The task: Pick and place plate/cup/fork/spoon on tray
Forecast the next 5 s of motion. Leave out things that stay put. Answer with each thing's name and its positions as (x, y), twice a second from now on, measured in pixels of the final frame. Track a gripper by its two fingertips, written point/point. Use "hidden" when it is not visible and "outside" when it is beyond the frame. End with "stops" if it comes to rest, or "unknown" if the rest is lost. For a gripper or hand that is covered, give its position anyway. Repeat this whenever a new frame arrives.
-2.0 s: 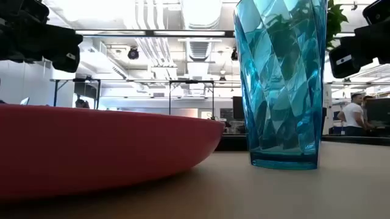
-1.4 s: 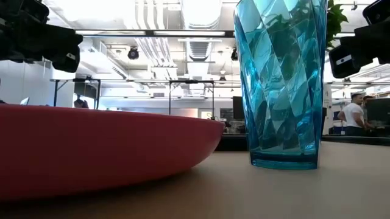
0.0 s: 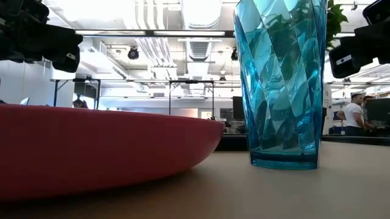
red plate: (85, 150) (85, 150) (85, 150) (85, 150) (85, 150) (85, 150) (85, 150) (85, 150) (85, 84) (87, 125) (97, 140)
blue faceted cup: (282, 76) (282, 76) (282, 76) (282, 76) (282, 76) (282, 76) (282, 76) (282, 76) (282, 76) (282, 76) (290, 77)
robot's left gripper: (80, 39)/(75, 35) (80, 39)/(75, 35) (83, 26)/(78, 21) outside outside (127, 17)/(129, 8) (113, 58)/(117, 47) (67, 93)/(71, 77) (52, 121)/(55, 111) (62, 110)/(68, 98) (50, 133)/(55, 127)
robot's right gripper: (351, 40)/(341, 47) (338, 4)/(329, 13) outside outside outside outside outside outside stops

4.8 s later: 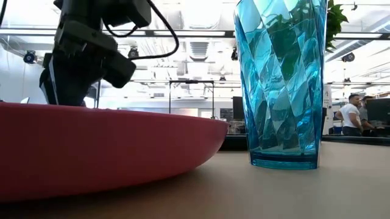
red plate: (88, 149) (111, 126) (133, 102) (155, 79) (161, 104) (163, 127) (153, 128) (149, 132) stops
blue faceted cup: (282, 76) (303, 78) (324, 79) (344, 81) stops
robot's left gripper: (59, 122)/(65, 113) (45, 131)/(46, 130) (122, 73)/(122, 73) (115, 67)/(115, 67) (120, 100)/(120, 100) (125, 122)/(125, 122) (119, 123)/(119, 123) (115, 123)/(118, 123) (137, 102)/(143, 100) (134, 32)/(138, 25) (114, 12)/(116, 4)

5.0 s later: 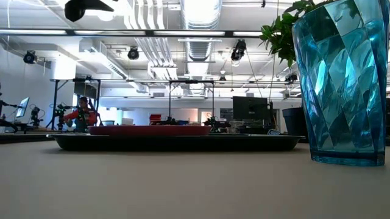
blue faceted cup: (344, 81) (344, 81) (344, 81) (344, 81) (344, 81) (344, 81) (342, 71) (294, 44) (244, 26) (228, 55) (212, 84)
robot's left gripper: (114, 12)/(116, 4) (118, 22)/(121, 15) (128, 11)/(130, 2) (126, 9)/outside (128, 11)/(129, 2) (129, 13)/(131, 4) (129, 12)/(131, 3) (129, 14)/(131, 5) stops
robot's right gripper: outside outside/(293, 7) (319, 2)/(322, 13) (326, 19)/(331, 34) (338, 19)/(342, 39) (339, 30)/(342, 50) (331, 40)/(331, 43) outside (254, 21)/(254, 21) (221, 54)/(221, 54) (215, 76)/(215, 76)

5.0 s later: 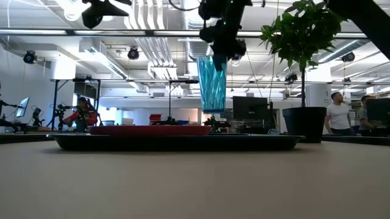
blue faceted cup: (212, 84) (207, 105) (210, 109) (209, 111) (206, 111) (205, 111) (205, 111) (205, 111) (209, 111) (211, 111) (213, 111)
robot's right gripper: (215, 76)/(215, 76) (211, 96)/(211, 96) (212, 99)/(212, 99) (213, 104)/(213, 104) (210, 105)/(210, 105) (210, 105)/(210, 105) (210, 105)/(210, 105) (210, 105)/(210, 105) (215, 104)/(215, 104) stops

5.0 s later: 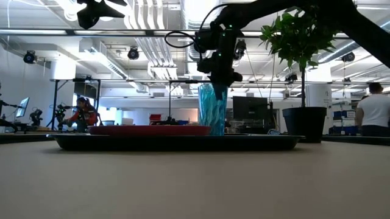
robot's right gripper: (216, 104)/(217, 104) (214, 83)/(217, 84) (235, 8)/(237, 13) outside outside outside outside outside outside (242, 53)/(247, 56) (186, 73)/(186, 73)

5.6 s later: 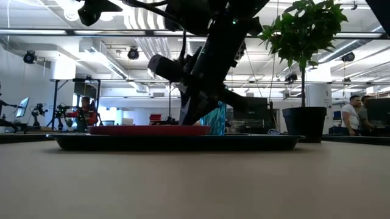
red plate: (149, 132) (159, 132) (169, 132) (179, 132) (180, 132) (180, 132) (177, 132) (168, 132) stops
robot's left gripper: (121, 10)/(121, 1) (120, 8)/outside (120, 8)/outside (120, 8)/outside (120, 8)/outside (120, 8)/outside (120, 8)/outside (120, 8)/outside (120, 8)/outside (114, 1)/outside outside
robot's right gripper: (184, 124)/(184, 124) (233, 119)/(233, 119) (219, 115)/(219, 115) (233, 126)/(233, 126) (246, 121)/(246, 121) (250, 120)/(250, 120) (246, 125)/(246, 125) (224, 111)/(224, 111) (199, 56)/(201, 57) (197, 73)/(205, 77) (204, 76)/(211, 79)

